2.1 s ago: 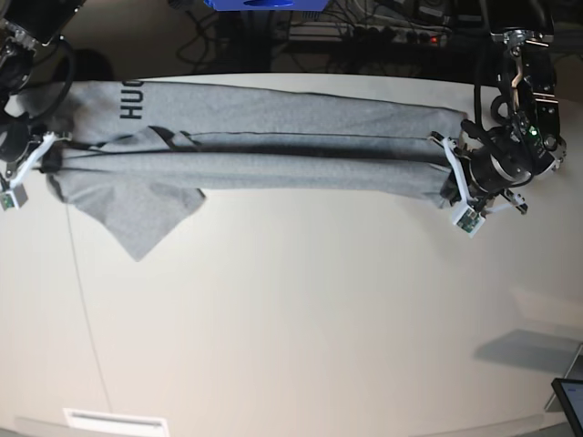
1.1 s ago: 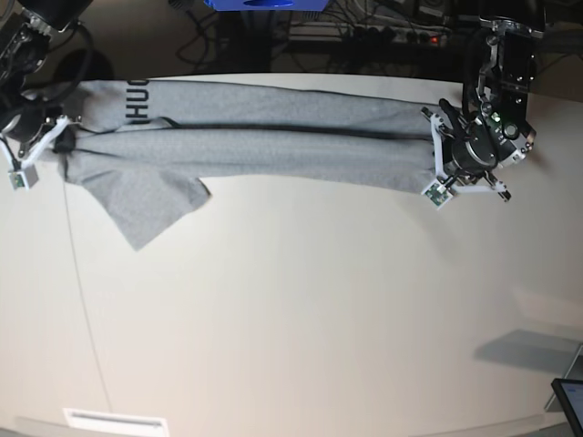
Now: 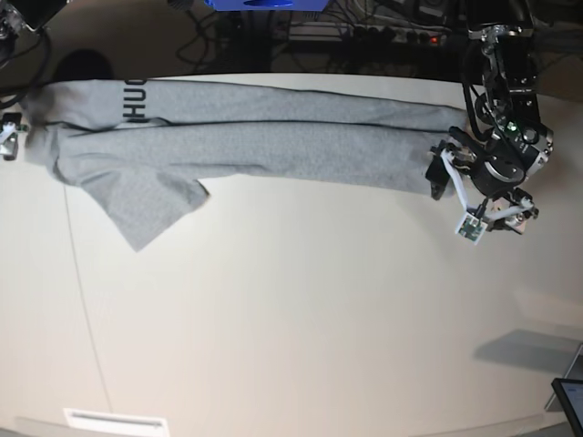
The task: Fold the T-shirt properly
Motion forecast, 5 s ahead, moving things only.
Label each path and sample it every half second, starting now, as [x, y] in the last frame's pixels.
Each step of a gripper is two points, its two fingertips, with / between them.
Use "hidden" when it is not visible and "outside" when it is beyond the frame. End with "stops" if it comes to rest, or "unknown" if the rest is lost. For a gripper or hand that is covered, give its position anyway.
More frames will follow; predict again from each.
grey T-shirt with black lettering: [232, 142] [232, 142] [232, 142] [233, 158] [234, 188] [235, 197] stops
robot's left gripper: [483, 218]/[438, 192] [407, 187]/[407, 187] [398, 159]/[398, 159] [397, 164]/[397, 164] [405, 198]/[405, 198] [426, 193]/[426, 193] [439, 206]/[439, 205] [443, 198]/[443, 197] [456, 195]/[456, 195] [456, 190]/[456, 190] [458, 187]/[457, 187]
robot's right gripper: [11, 155]/outside [76, 154]/[58, 161] [97, 134]/[96, 135] [105, 151]/[105, 151] [109, 186]/[109, 186] [76, 193]/[75, 193] [65, 252]/[50, 258] [151, 275]/[109, 298] [169, 265]/[131, 283] [174, 278]/[137, 292] [172, 274]/[136, 287]

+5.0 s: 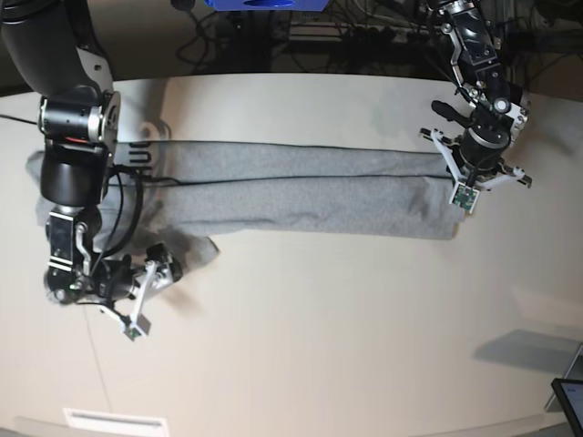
grey T-shirt with black lettering: [235, 197] [235, 197] [235, 197] [235, 197] [235, 197] [236, 196] [238, 193] [240, 191] [242, 189] stops
robot's left gripper: [458, 187]/[457, 187] [458, 187]/[457, 187] [457, 187]/[457, 187] [457, 187]/[457, 187] [457, 187]/[457, 187] [456, 187]/[456, 187] [456, 189]/[455, 189] [450, 177]/[449, 177] [448, 184]/[448, 184] [442, 183]/[442, 183] [444, 183]/[444, 183]
robot's right gripper: [172, 274]/[136, 287] [152, 289]/[114, 303] [146, 275]/[110, 285] [164, 276]/[128, 287] [147, 279]/[147, 279] [132, 284]/[132, 284] [105, 271]/[104, 271] [99, 232]/[98, 233] [91, 194]/[91, 194] [99, 181]/[98, 181] [84, 162]/[80, 163]

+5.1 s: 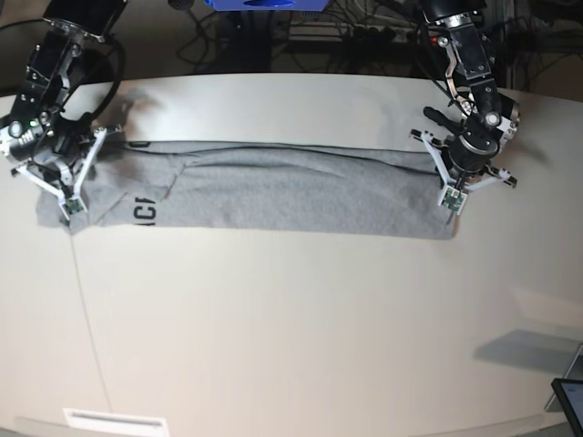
robot's left gripper: [443, 183]/[443, 183] [444, 183]/[443, 183] [469, 192]/[462, 190] [504, 181]/[472, 178] [514, 183]/[482, 180] [515, 174]/[482, 169] [515, 175]/[482, 170] [511, 181]/[478, 177] [505, 188]/[471, 187] [496, 182]/[465, 189] [463, 195]/[431, 197]
robot's right gripper: [89, 161]/[75, 166] [81, 177]/[59, 184] [97, 178]/[75, 188] [127, 169]/[105, 187] [215, 176]/[198, 198] [177, 216]/[168, 220] [169, 198]/[158, 201] [175, 180]/[165, 183] stops

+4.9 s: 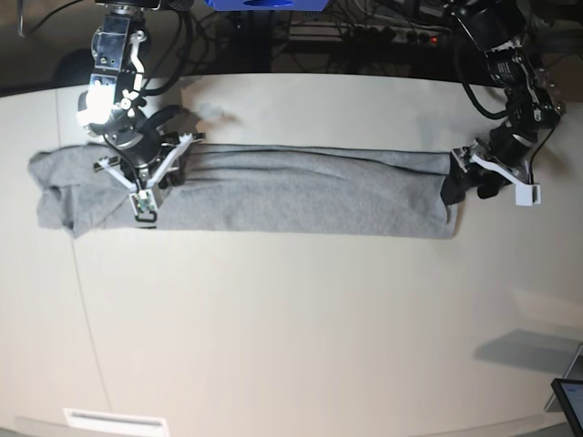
grey T-shirt with black lettering: [244, 190] [244, 190] [244, 190] [244, 190] [237, 191] [216, 193] [198, 192] [186, 191] stops
robot's left gripper: [472, 193]/[440, 196] [458, 196]/[427, 198] [440, 199]/[415, 199] [434, 200]/[425, 200] [420, 224]/[416, 223] [340, 225]/[336, 224] [280, 215]/[276, 214] [241, 196]/[237, 195] [241, 203]/[237, 202] [235, 203]/[217, 194] [232, 227]/[212, 212]

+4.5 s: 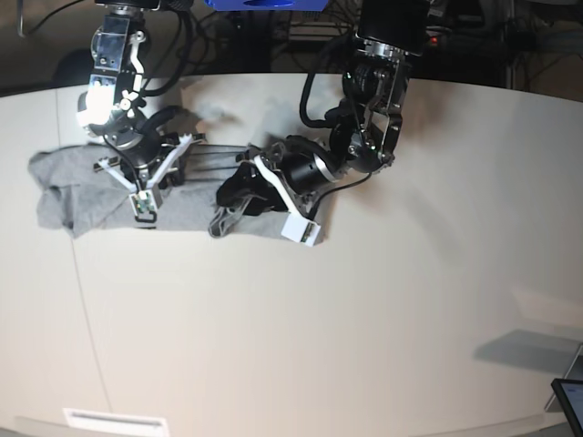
grey T-shirt with black lettering: [184, 189] [184, 189] [184, 188] [195, 189] [210, 190] [247, 195] [253, 194] stops
robot's left gripper: [235, 203]/[217, 194] [232, 227]/[212, 212] [268, 207]/[268, 206] [275, 193]/[274, 193] [318, 193]/[318, 192] [353, 191]/[353, 190] [354, 202]/[354, 202] [456, 194]/[456, 194] [455, 181]/[455, 180] [416, 191]/[416, 191] [395, 193]/[395, 193]
robot's right gripper: [173, 180]/[163, 182] [174, 180]/[163, 182] [174, 180]/[163, 182] [172, 179]/[162, 181] [146, 205]/[123, 208] [84, 192]/[46, 185] [98, 169]/[70, 156] [96, 176]/[72, 162] [113, 185]/[86, 174] [123, 194]/[100, 182] [138, 197]/[114, 187]

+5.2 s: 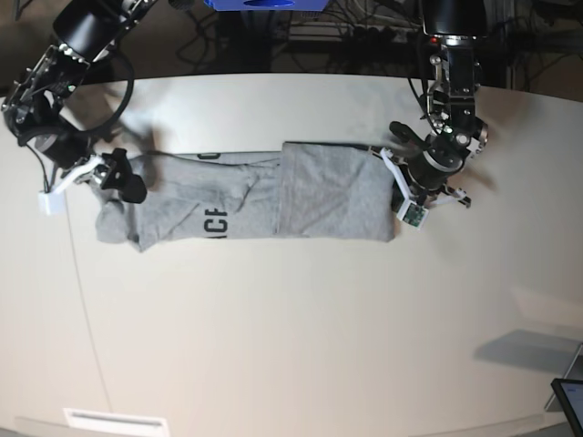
grey T-shirt with black lettering: [248, 195] [241, 196] [230, 197] [203, 198] [167, 194] [148, 193] [140, 183] [135, 172] [150, 164] [155, 161] [156, 161]
robot's left gripper: [385, 196]/[385, 196] [384, 197]/[384, 197] [355, 196]/[355, 196] [336, 205]/[336, 204] [278, 203]/[278, 203] [235, 198]/[235, 198] [217, 197]/[217, 197] [195, 184]/[195, 184] [251, 195]/[251, 195] [291, 202]/[290, 202] [341, 213]/[341, 213]
robot's right gripper: [138, 197]/[114, 187] [144, 198]/[124, 191] [133, 186]/[131, 186] [93, 198]/[92, 198] [88, 200]/[86, 200] [100, 192]/[97, 192] [117, 185]/[115, 185] [124, 174]/[122, 174] [165, 160]/[164, 160] [172, 156]/[158, 150] [127, 171]/[116, 169]

